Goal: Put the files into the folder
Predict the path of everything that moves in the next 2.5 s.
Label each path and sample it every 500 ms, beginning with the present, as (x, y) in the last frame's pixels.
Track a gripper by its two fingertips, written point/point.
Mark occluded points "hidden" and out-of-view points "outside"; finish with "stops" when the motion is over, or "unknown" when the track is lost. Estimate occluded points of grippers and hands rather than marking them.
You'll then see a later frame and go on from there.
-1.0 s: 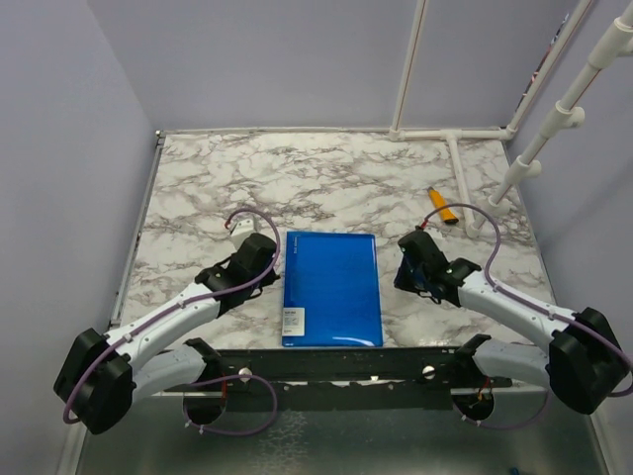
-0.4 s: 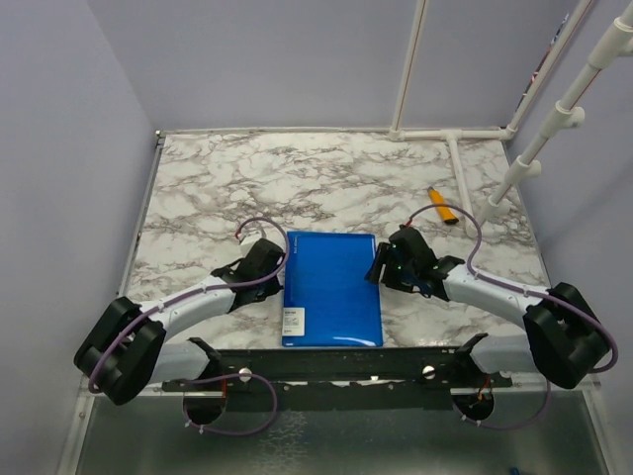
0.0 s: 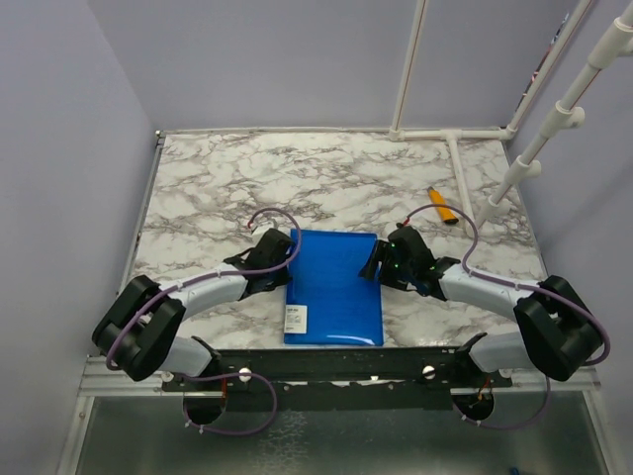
robot's left gripper: (287, 277)/(287, 277) (290, 272)/(290, 272) (290, 271)/(290, 271) (288, 271)/(288, 271) (265, 251)/(287, 248) (250, 228)/(286, 228)
robot's right gripper: (359, 275)/(379, 281) (360, 271)/(380, 278) (361, 270)/(381, 277) (361, 266)/(383, 272) (373, 241)/(400, 246) (392, 218)/(426, 222)

